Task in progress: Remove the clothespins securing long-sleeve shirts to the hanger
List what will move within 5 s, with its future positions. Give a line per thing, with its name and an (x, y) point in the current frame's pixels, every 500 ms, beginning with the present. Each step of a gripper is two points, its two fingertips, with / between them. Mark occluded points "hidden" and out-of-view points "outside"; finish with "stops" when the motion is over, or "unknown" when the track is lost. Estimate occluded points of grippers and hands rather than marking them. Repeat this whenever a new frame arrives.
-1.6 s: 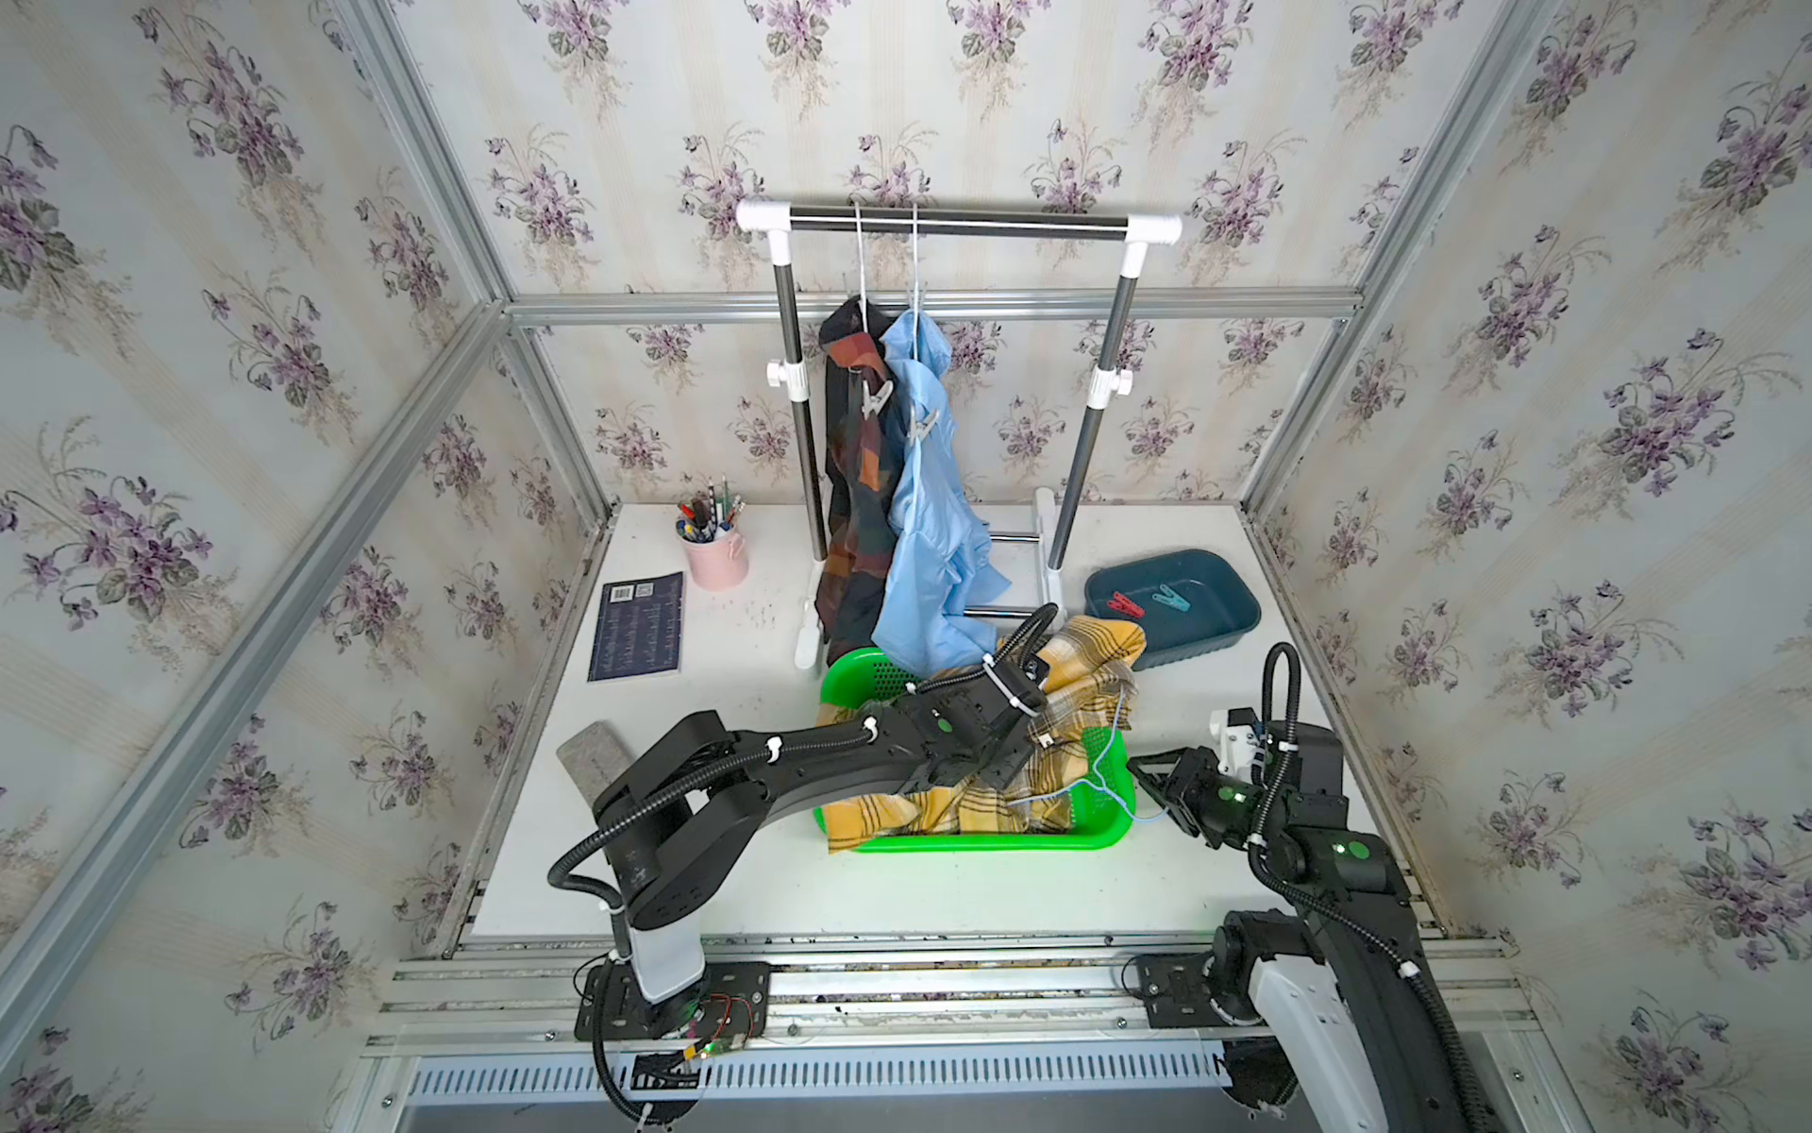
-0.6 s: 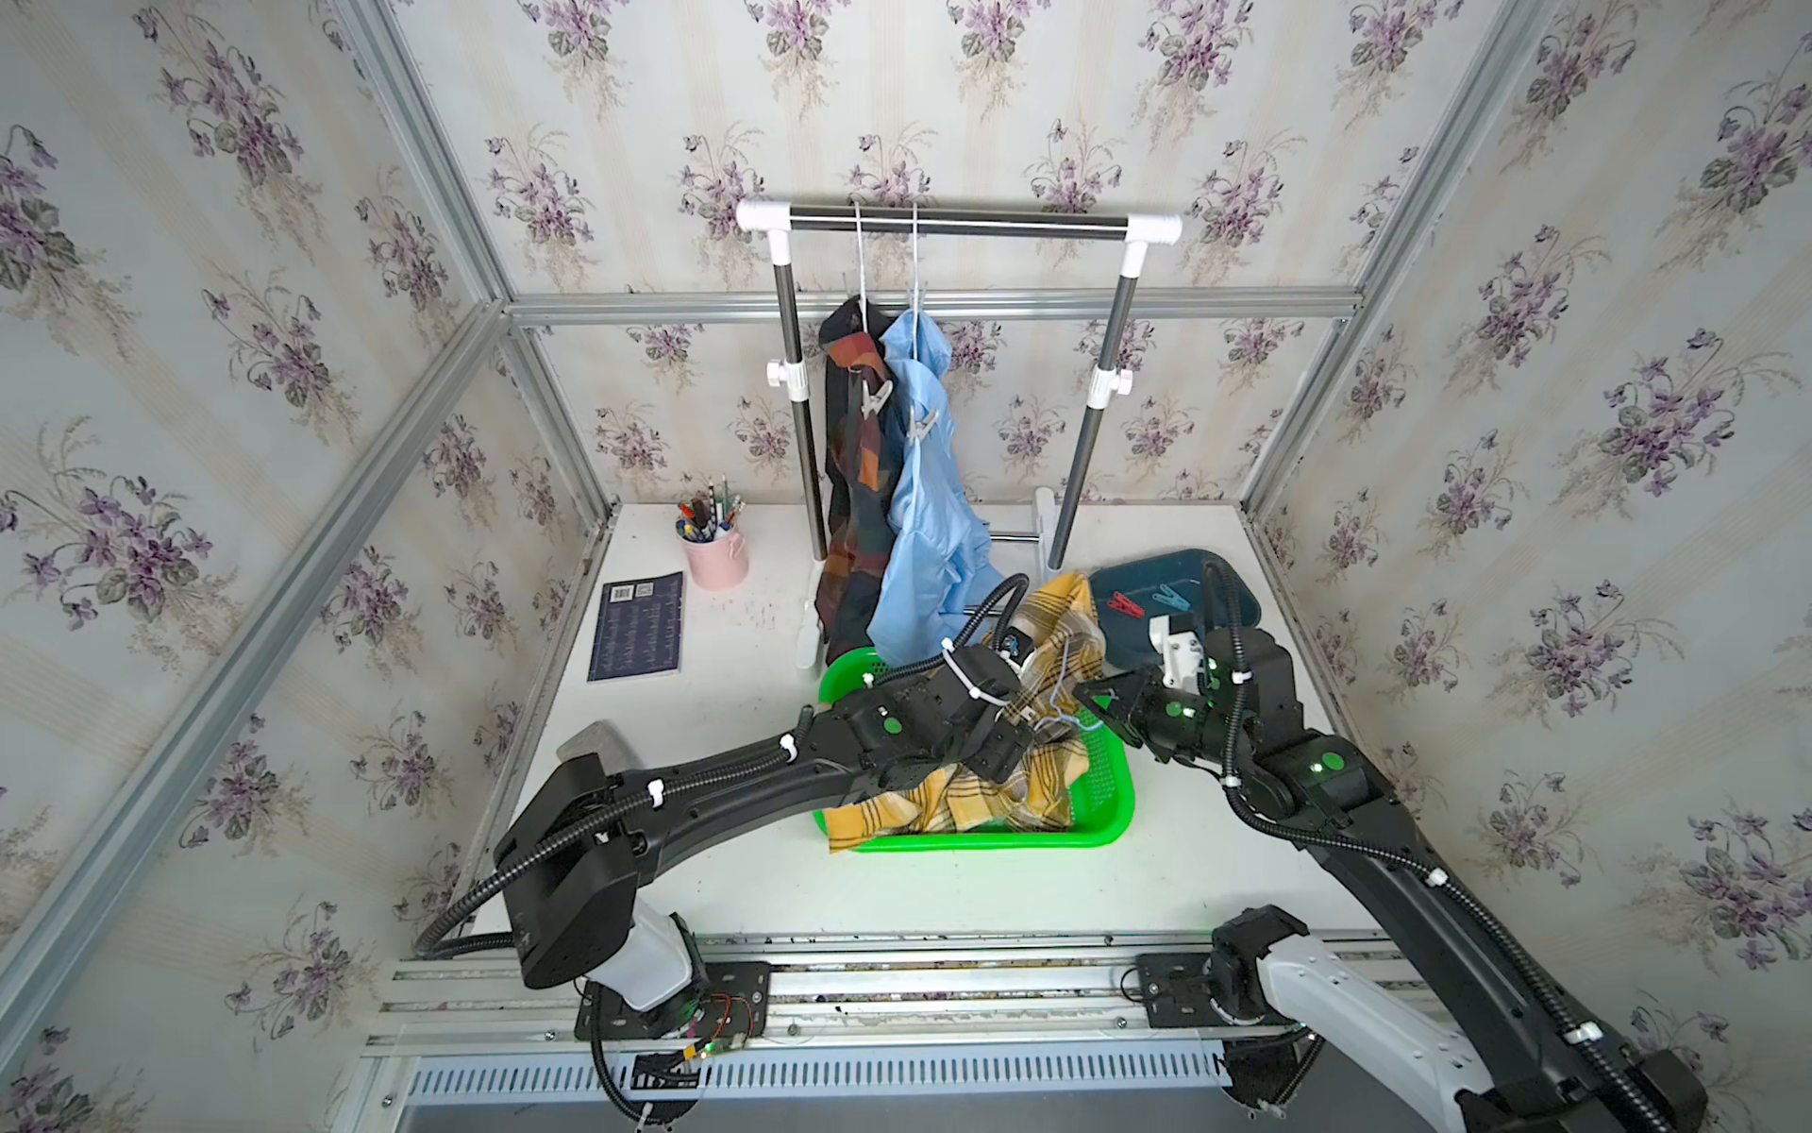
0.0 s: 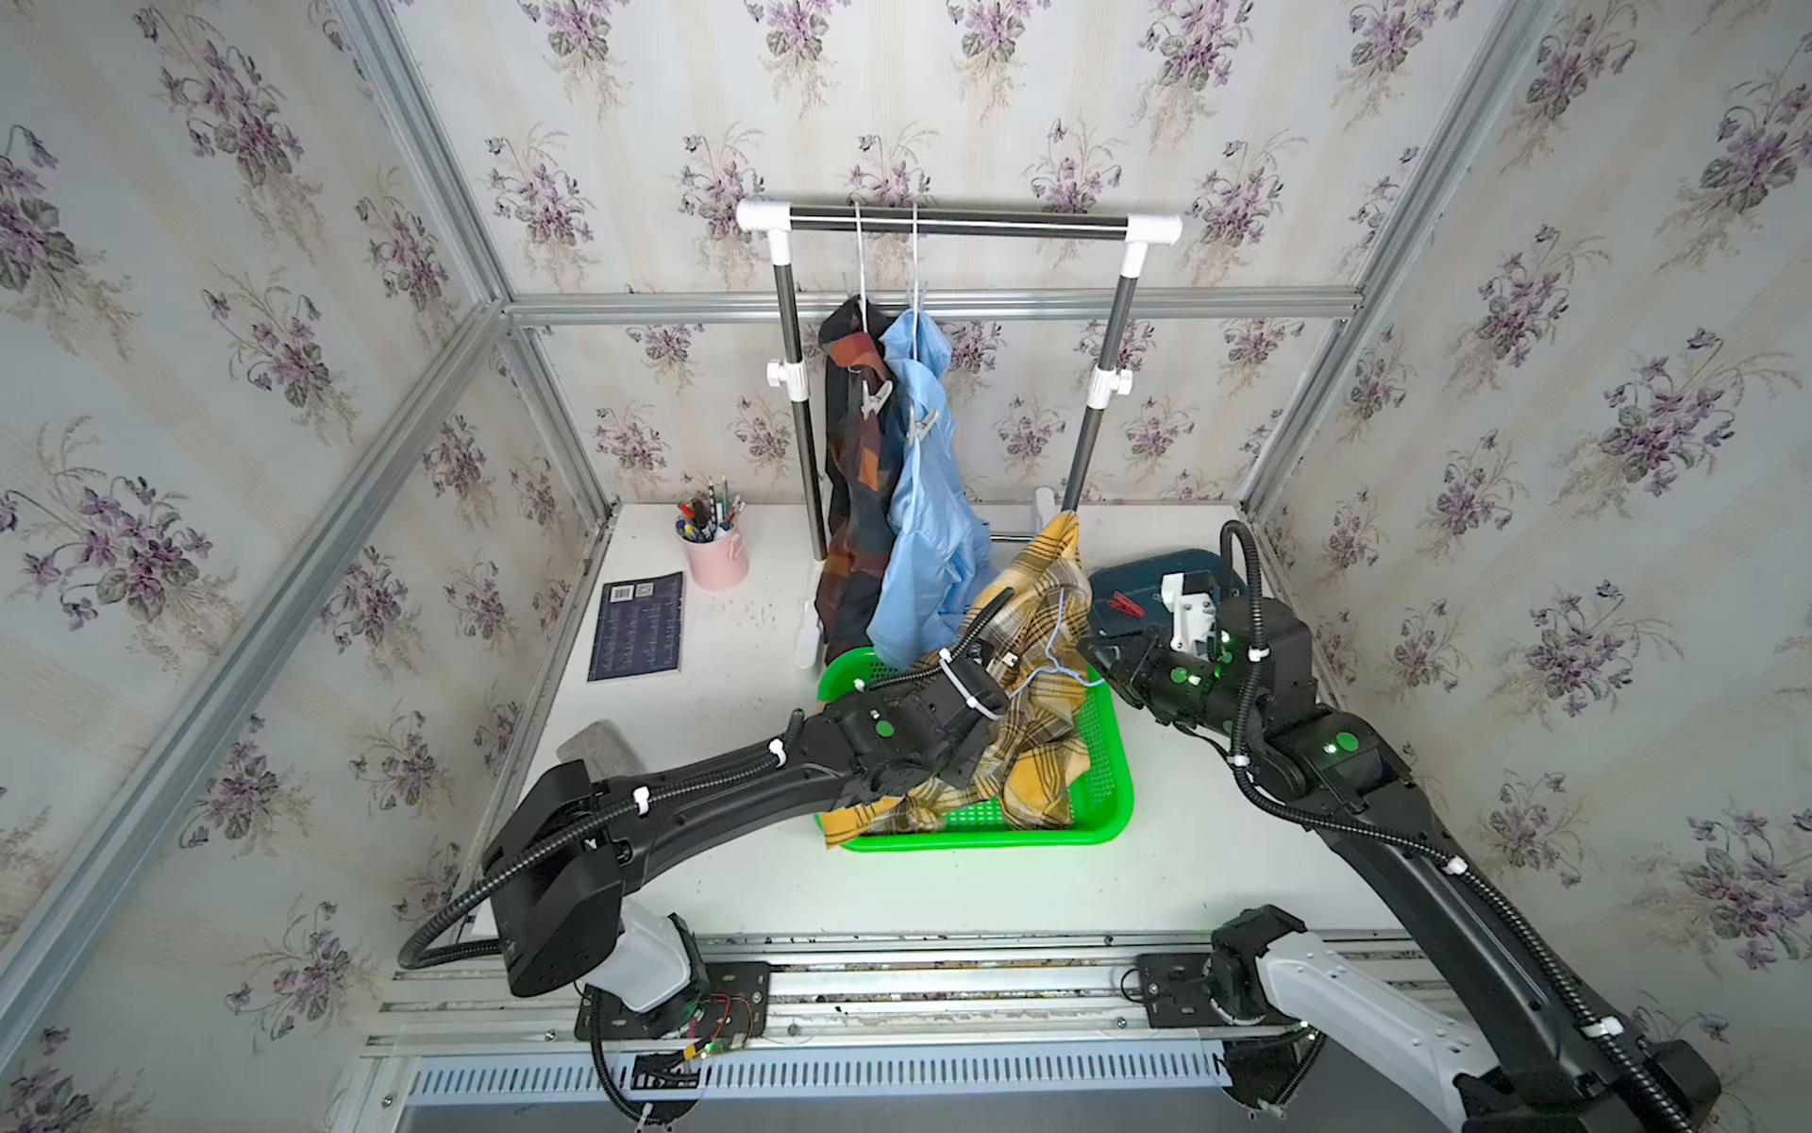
robot's left gripper: (938, 721)/(973, 740) (913, 752)/(921, 756) (924, 775)/(932, 779) (965, 780)/(979, 788) (951, 766)/(965, 772) (923, 762)/(938, 767) (903, 735)/(960, 757) (888, 730)/(950, 782) (953, 719)/(991, 769) (968, 723)/(976, 735) (963, 730)/(965, 732)
robot's right gripper: (1082, 644)/(1084, 646) (1097, 617)/(1098, 618) (1118, 607)/(1119, 609) (1110, 618)/(1111, 620) (1134, 605)/(1135, 607) (1161, 606)/(1162, 608) (1154, 618)/(1154, 620) (1139, 624)/(1140, 626) stops

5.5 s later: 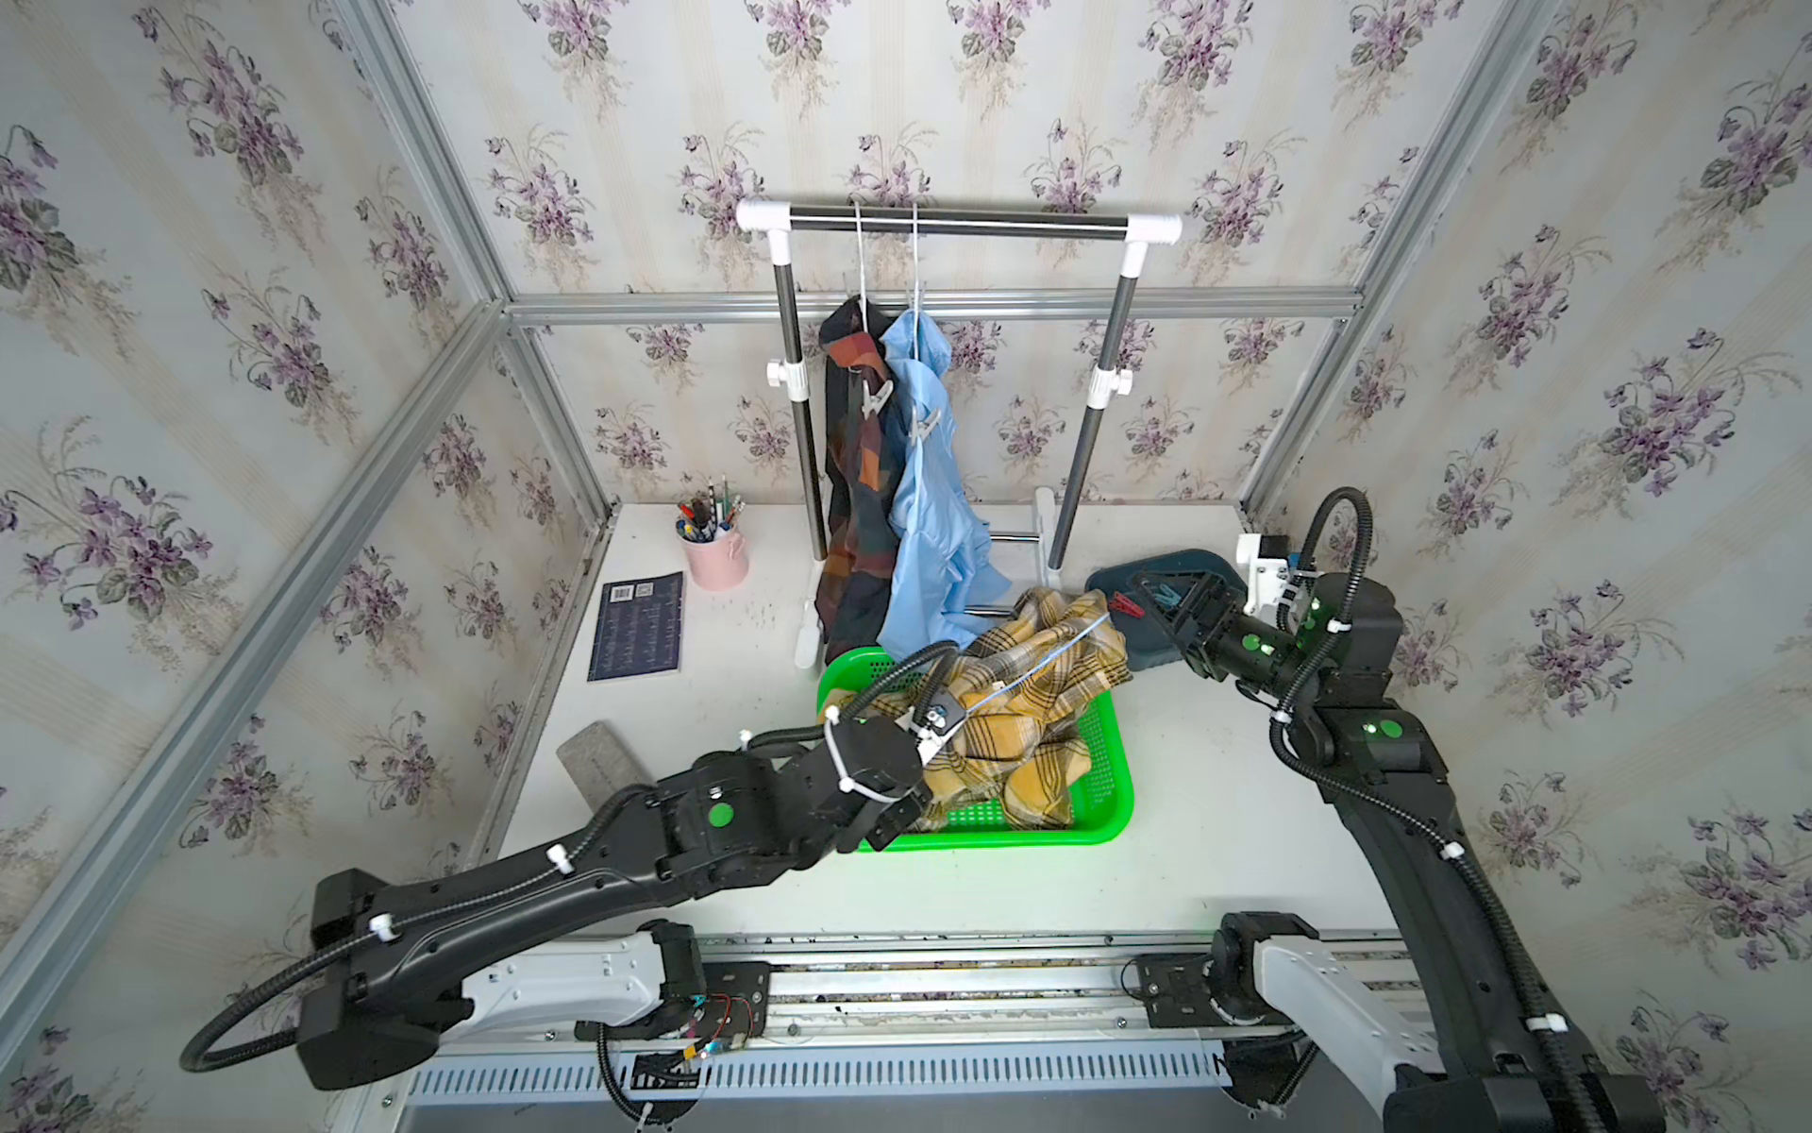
yellow plaid shirt: (991, 722) (977, 729) (959, 738) (954, 743) (959, 745) stops
light blue wire hanger: (1025, 666) (938, 678) (891, 610) (907, 560) (952, 549) (996, 538) (1044, 527) (1053, 516) (1057, 459) (1062, 402) (1021, 345)
robot's left gripper: (915, 752)/(916, 754) (830, 801)/(832, 804) (759, 717)/(762, 719) (825, 664)/(828, 666) (855, 646)/(858, 647) (930, 633)/(932, 634) (987, 629)/(989, 630) (989, 633)/(992, 634) (929, 609)/(1009, 651) (821, 625)/(911, 669) (795, 646)/(883, 688)
robot's right gripper: (1134, 579)/(1153, 611) (1068, 605)/(1106, 634) (1007, 674)/(1025, 680) (959, 762)/(961, 762) (963, 712)/(985, 720) (1013, 639)/(1039, 651) (970, 590)/(987, 599) (978, 599)/(980, 600) (992, 579)/(994, 580) (1014, 498)/(1016, 498) (973, 419)/(975, 419)

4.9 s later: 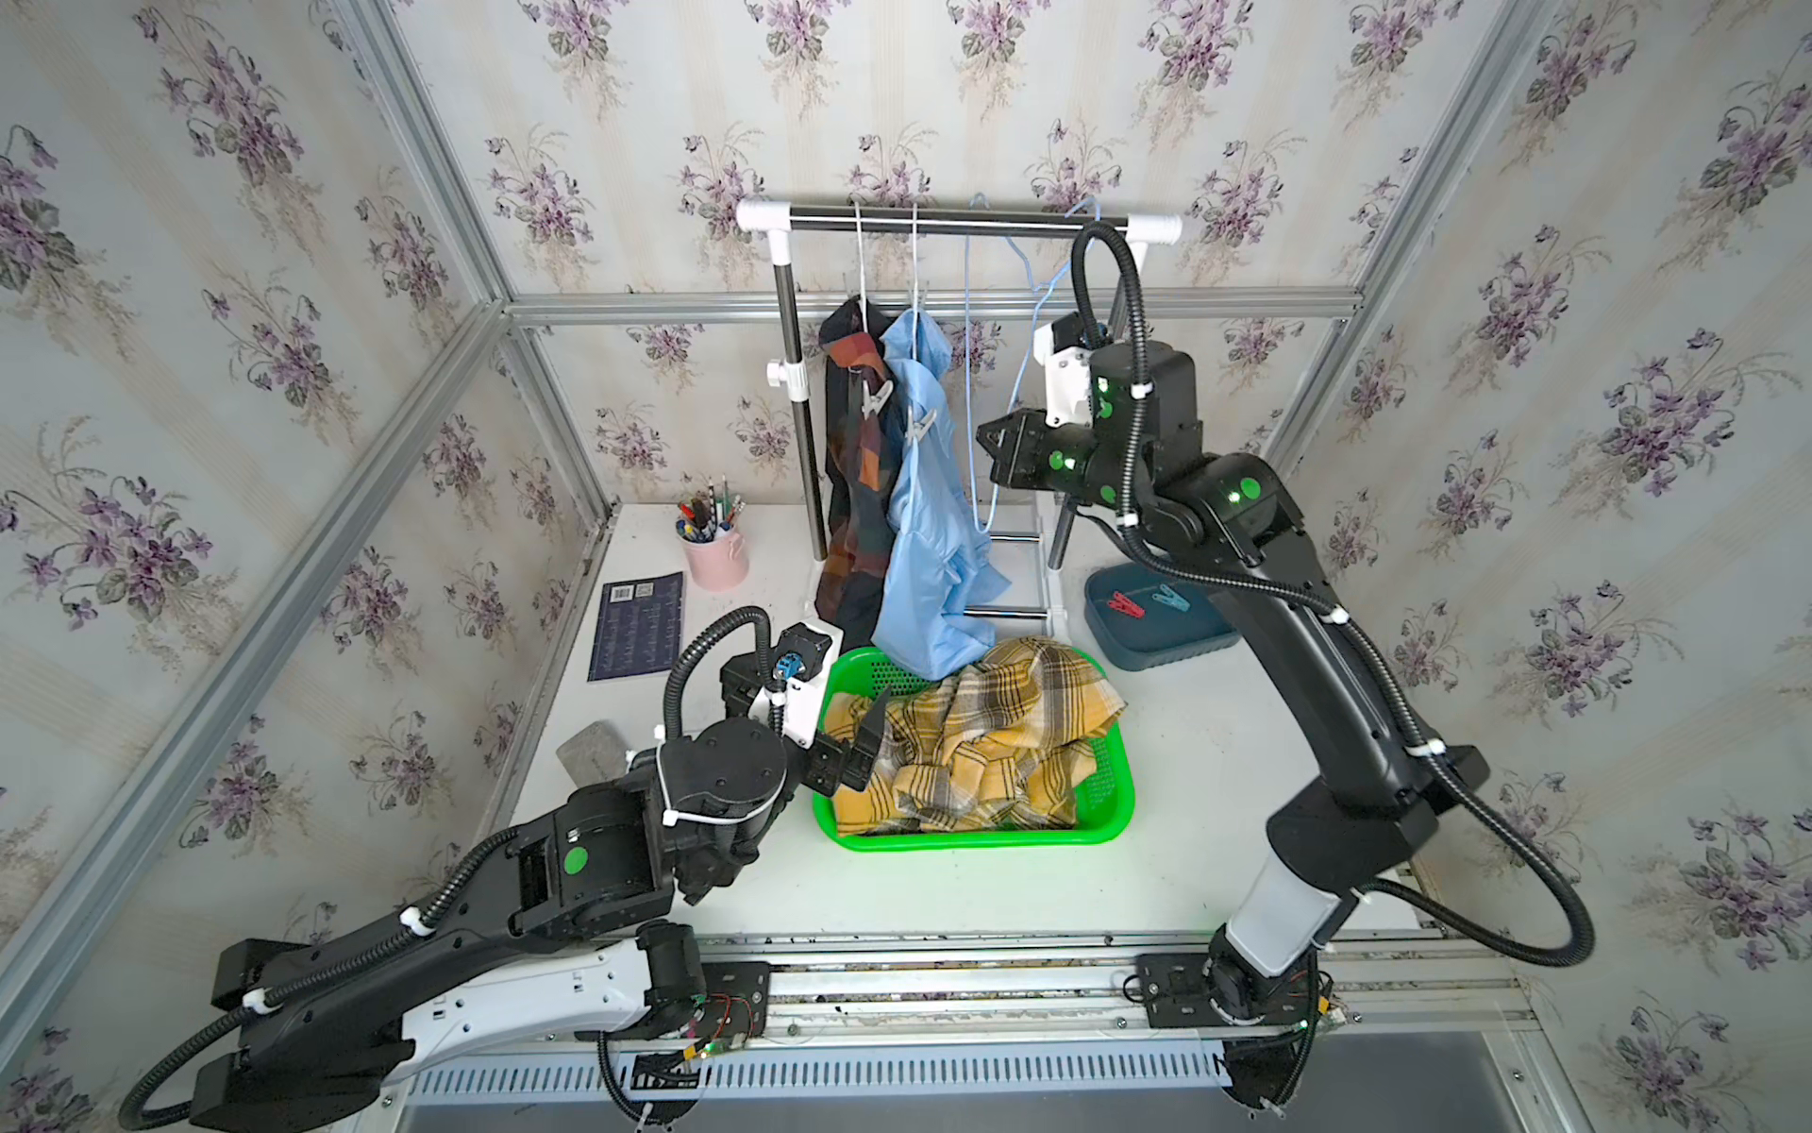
light blue shirt: (932, 516) (932, 516) (932, 516) (932, 516) (934, 516) (934, 516) (934, 516) (935, 515) (937, 513) (928, 497) (917, 468)
white wire hanger: (917, 340) (917, 340) (917, 340) (917, 340) (917, 340) (917, 340) (917, 340) (923, 340) (937, 340) (917, 331) (893, 283)
white clothespin: (920, 425) (920, 425) (920, 425) hidden hidden hidden hidden hidden hidden (886, 402) (841, 377)
white clothespin: hidden hidden hidden hidden hidden hidden hidden hidden (965, 306) hidden (957, 258)
robot's left gripper: (800, 645)/(888, 688) (780, 651)/(868, 690) (793, 649)/(880, 690) (864, 573)/(944, 605) (907, 488)/(969, 502) (902, 473)/(960, 482) (911, 478)/(962, 488) (921, 484)/(946, 489) (914, 468)/(918, 469) (892, 448)/(894, 449) (841, 429)/(844, 429)
robot's right gripper: (982, 432)/(984, 432) (979, 409)/(982, 410) (950, 419)/(980, 425) (994, 389)/(1053, 401) (1119, 365)/(1200, 382) (1267, 272)/(1331, 286) (1104, 421)/(1186, 410) (1094, 548)/(1171, 530) (1085, 582)/(1157, 565) (1080, 585)/(1150, 566) (1068, 577)/(1134, 563)

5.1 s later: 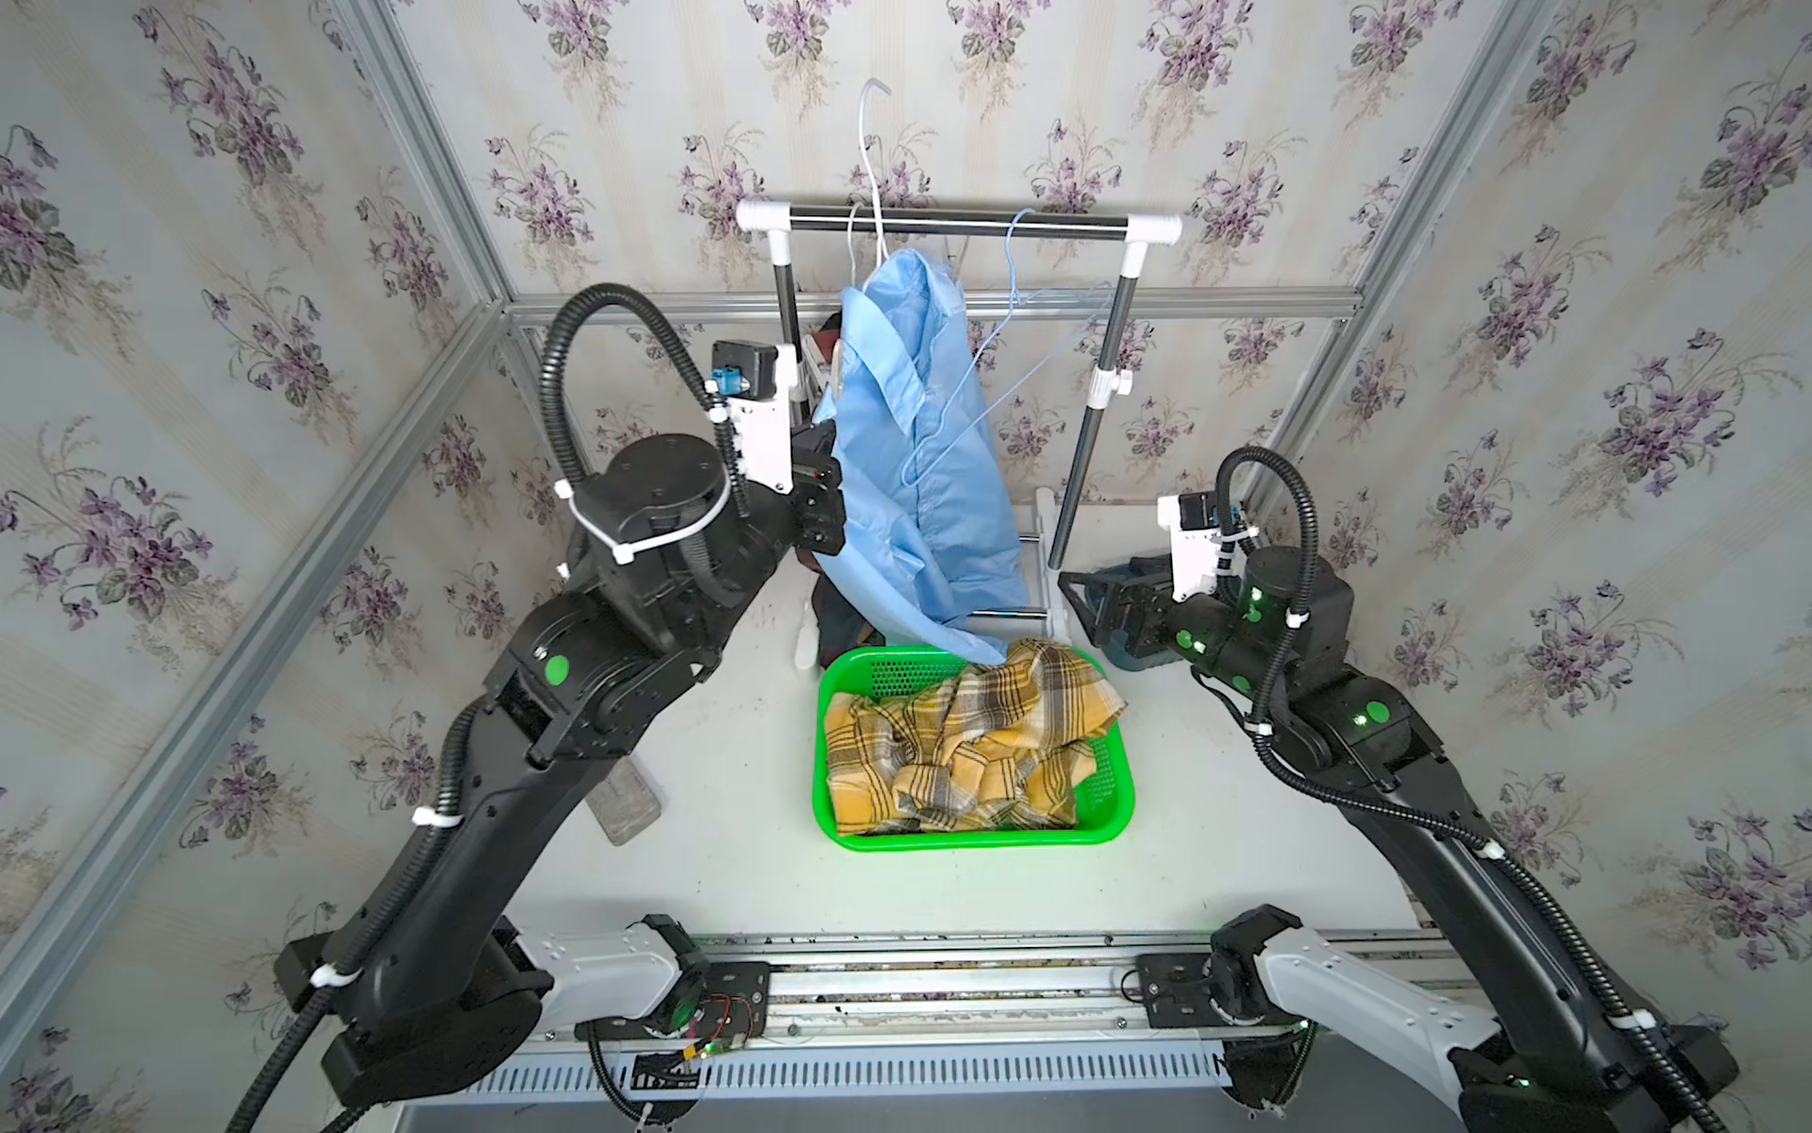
light blue wire hanger: (997, 343) (1019, 348) (1016, 348) (1014, 349) (1018, 352) (1025, 354) (1025, 352) (1033, 343) (1026, 345) stops
light blue shirt: (915, 462) (920, 453) (970, 524) (989, 582) (897, 584) (891, 573) (932, 560) (965, 688) (970, 719) stops
white wire hanger: (889, 272) (923, 255) (1005, 321) (1031, 373) (873, 363) (892, 339) (979, 335) (1042, 516) (1047, 572) (1055, 591) (1064, 614)
white clothespin: (830, 371) (813, 357) (877, 414) (888, 464) (723, 483) (719, 469) (804, 437) (940, 564) (978, 611) (993, 634) (1002, 666)
white clothespin: (957, 258) (1050, 252) (1135, 329) (1163, 384) (1010, 355) (1056, 353) (1127, 375) hidden hidden hidden hidden
robot's left gripper: (830, 425)/(833, 426) (820, 428)/(823, 429) (928, 444)/(931, 447) (875, 541)/(878, 543) (739, 546)/(742, 548) (733, 547)/(736, 549) (796, 492)/(799, 494) (917, 613)/(920, 616) (951, 647)/(953, 649) (976, 615)/(978, 617) (977, 727)/(979, 730)
robot's right gripper: (1064, 577)/(1130, 564) (1020, 615)/(1072, 598) (1030, 630)/(1079, 614) (1072, 663)/(1120, 646) (1137, 593)/(1203, 611) (1044, 545)/(1092, 565) (967, 629)/(995, 631) (1031, 678)/(1062, 700) (1148, 617)/(1183, 656) (1156, 581)/(1171, 622) (1152, 590)/(1160, 629)

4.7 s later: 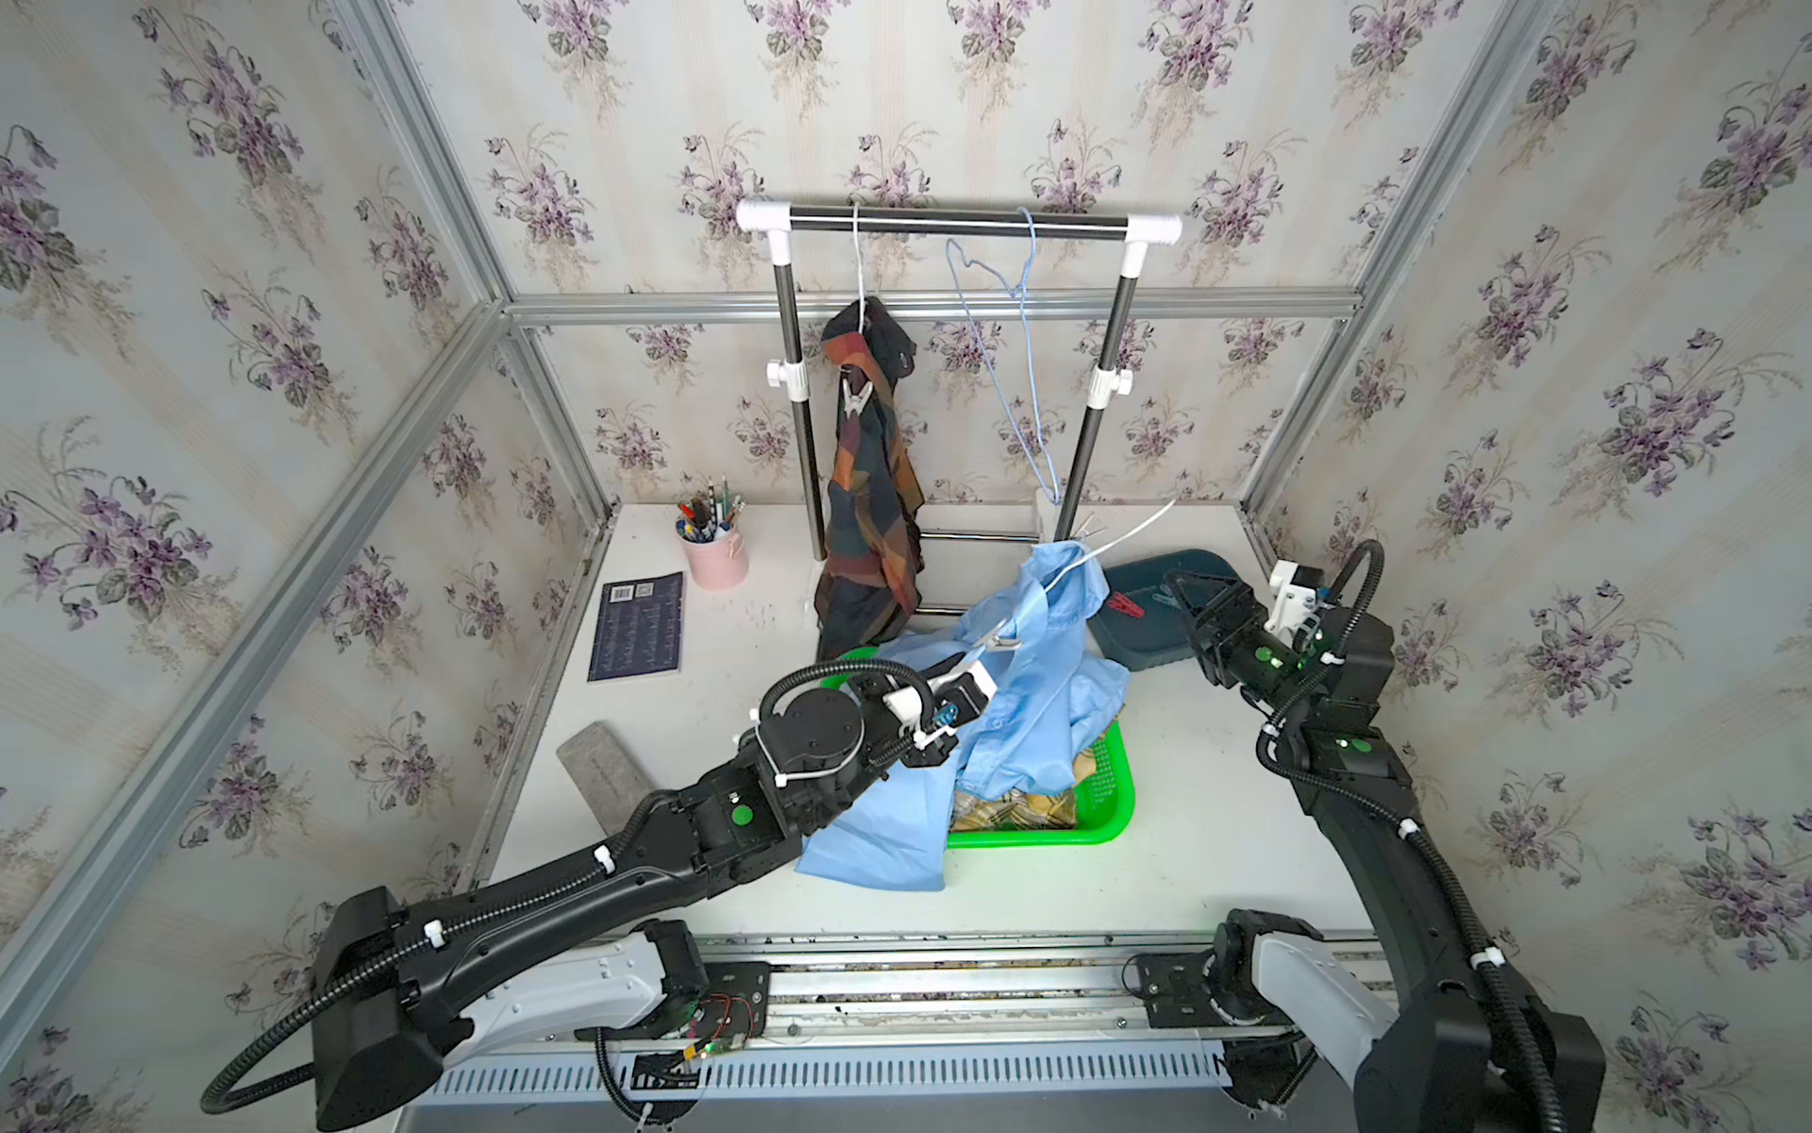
white wire hanger: (1059, 595) (1068, 627) (1076, 660) (1083, 681) (1086, 686) (1087, 690) (1087, 691) (1084, 688) (1079, 677) (1084, 688) (1084, 694)
white clothespin: (997, 640) (1005, 684) (1014, 727) (1021, 756) (1024, 762) (1025, 765) (1025, 765) (1025, 765) (1014, 751) (1016, 770) (1019, 779)
robot's left gripper: (965, 658)/(967, 660) (974, 747)/(975, 750) (981, 758)/(982, 761) (984, 761)/(985, 764) (987, 768)/(988, 771) (988, 771)/(989, 773) (988, 771)/(989, 773) (985, 767)/(985, 769) (976, 755)/(977, 757) (979, 769)/(980, 771) (980, 775)/(981, 777)
robot's right gripper: (1169, 576)/(1180, 616) (1149, 597)/(1156, 636) (1124, 605)/(1124, 638) (1098, 605)/(1098, 636) (1094, 602)/(1094, 626) (1092, 610)/(1092, 626) (1091, 623)/(1091, 628) (1110, 620)/(1110, 623) (1146, 617)/(1146, 619) (1104, 624)/(1107, 661) (1101, 604)/(1099, 635)

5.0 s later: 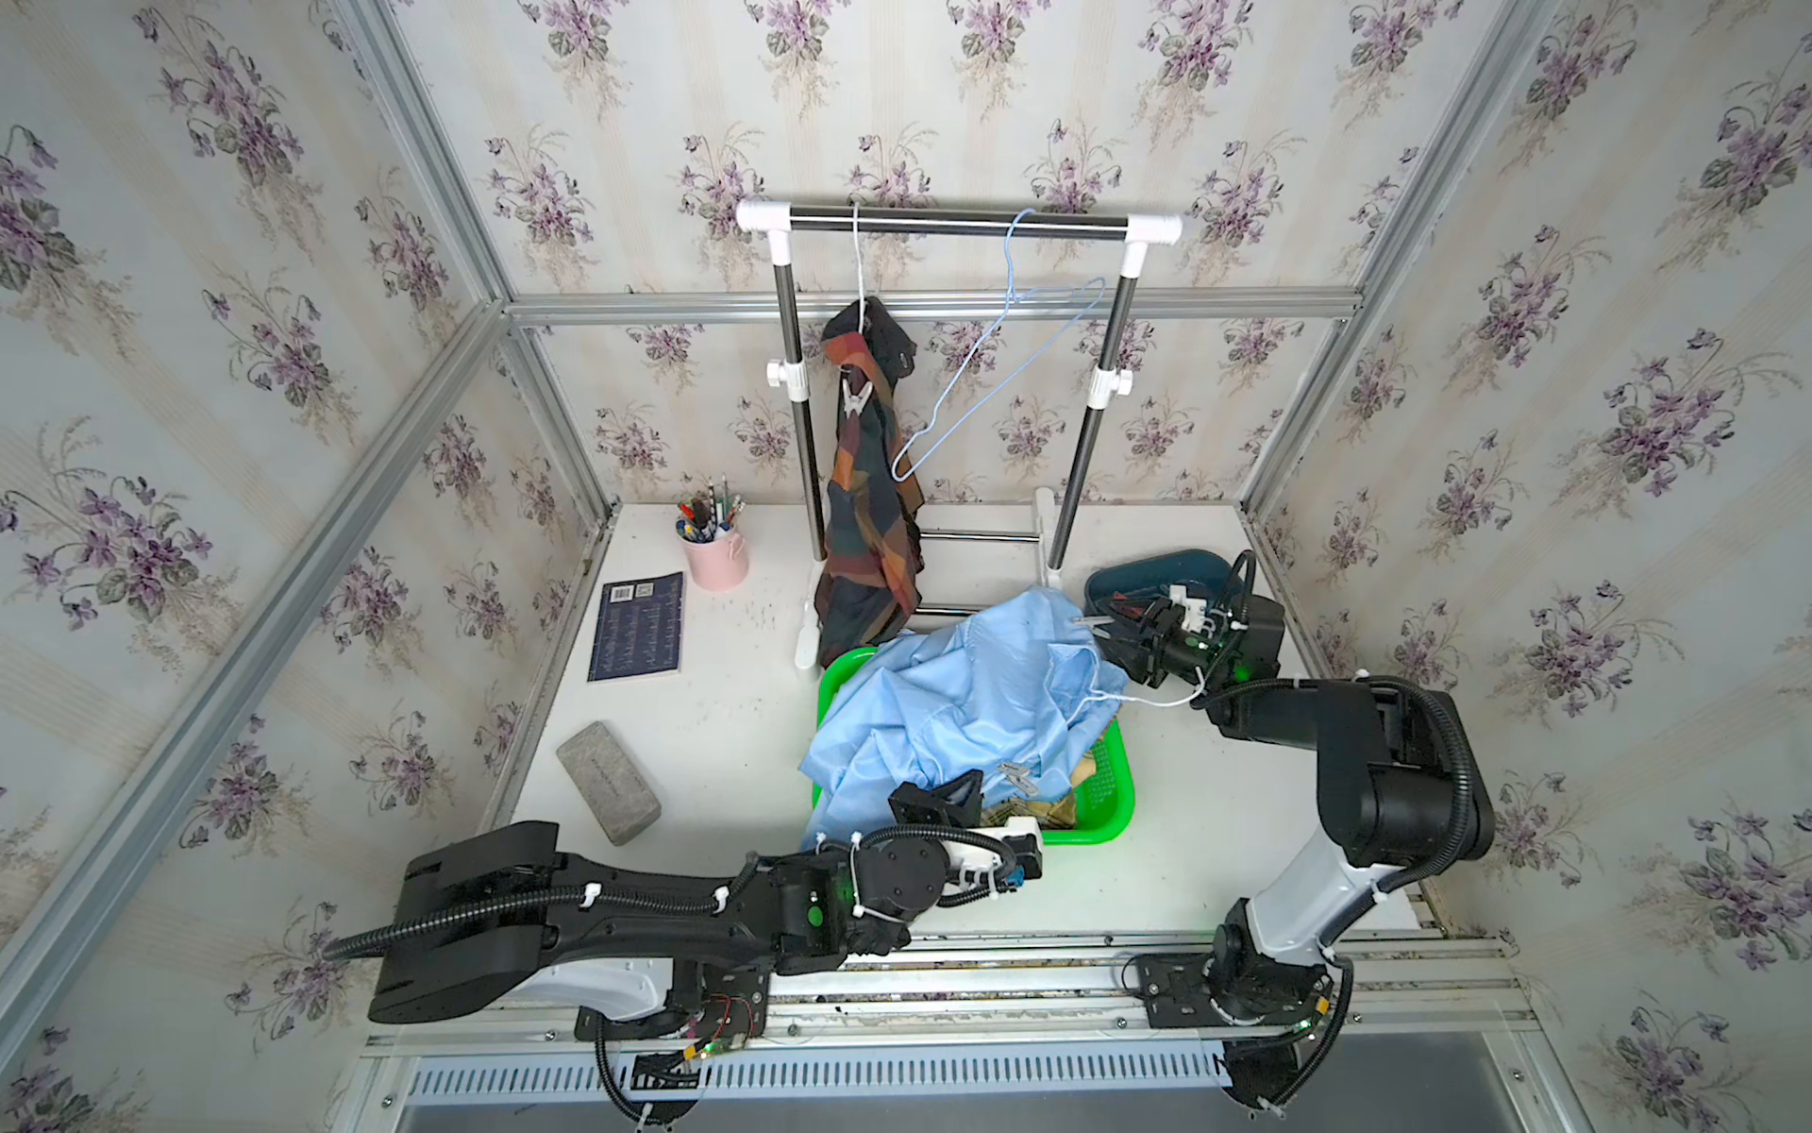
white wire hanger: (1084, 694) (1084, 697) (1084, 697) (1081, 685) (1077, 667) (1076, 655) (1067, 655) (1054, 656) (1041, 655) stops
white clothespin: (1019, 779) (1022, 785) (1022, 785) (1017, 769) (1012, 742) (1011, 717) (1011, 715) (1013, 723) (1016, 730) (1019, 736) hidden
robot's left gripper: (980, 775)/(981, 777) (983, 780)/(984, 782) (983, 779)/(984, 781) (978, 765)/(979, 767) (971, 741)/(973, 743) (978, 718)/(980, 720) (968, 704)/(969, 706) (987, 741)/(988, 743) (988, 747)/(989, 749) (953, 704)/(1000, 776) (983, 709)/(1036, 775)
robot's right gripper: (1101, 604)/(1099, 635) (1098, 608)/(1096, 629) (1097, 615)/(1096, 623) (1107, 626)/(1106, 629) (1179, 581)/(1179, 585) (1187, 577)/(1200, 613) (1121, 634)/(1138, 644) (1107, 639)/(1126, 655) (1095, 610)/(1102, 612) (1071, 605)/(1073, 606) (1065, 603)/(1067, 604)

